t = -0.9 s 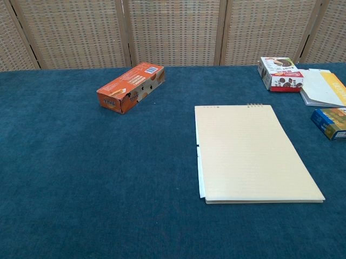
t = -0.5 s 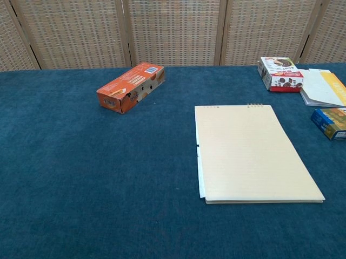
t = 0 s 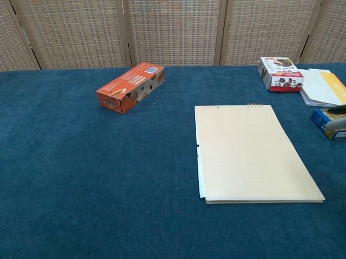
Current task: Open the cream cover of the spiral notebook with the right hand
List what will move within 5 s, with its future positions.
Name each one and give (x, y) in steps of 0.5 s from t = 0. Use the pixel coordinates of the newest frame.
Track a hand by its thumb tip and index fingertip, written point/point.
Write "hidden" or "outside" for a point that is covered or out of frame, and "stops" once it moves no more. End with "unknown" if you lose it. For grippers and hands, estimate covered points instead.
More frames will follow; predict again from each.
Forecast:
spiral notebook with cream cover: (250, 154) (250, 154) (250, 154) (249, 154) (249, 153) (248, 151) (242, 143) (239, 139) (235, 131) stops
silver and black robot hand: (345, 175)/(326, 126) (342, 206)/(292, 157) (311, 212)/(264, 165) (290, 200)/(249, 158) (286, 203)/(246, 161) (283, 197)/(245, 157) (275, 180)/(242, 151) (269, 172)/(238, 144) (261, 155)/(234, 127) (259, 145)/(246, 131) (259, 138)/(256, 132)

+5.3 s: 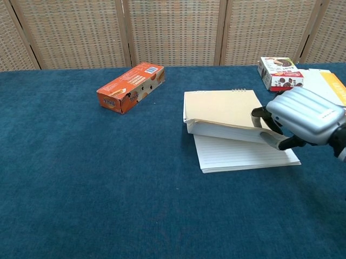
spiral notebook with cream cover: (235, 130) (240, 145) (246, 177) (256, 201) (267, 214) (266, 200) (267, 172) (268, 160) (267, 157) (257, 169) (255, 172)
silver and black robot hand: (261, 134)/(258, 128) (272, 142)/(268, 135) (302, 180)/(295, 175) (331, 221)/(326, 215) (345, 242)/(345, 234) (332, 178)/(328, 165) (308, 86)/(303, 69) (303, 56)/(301, 42) (303, 42)/(304, 30) (303, 57)/(295, 20) outside

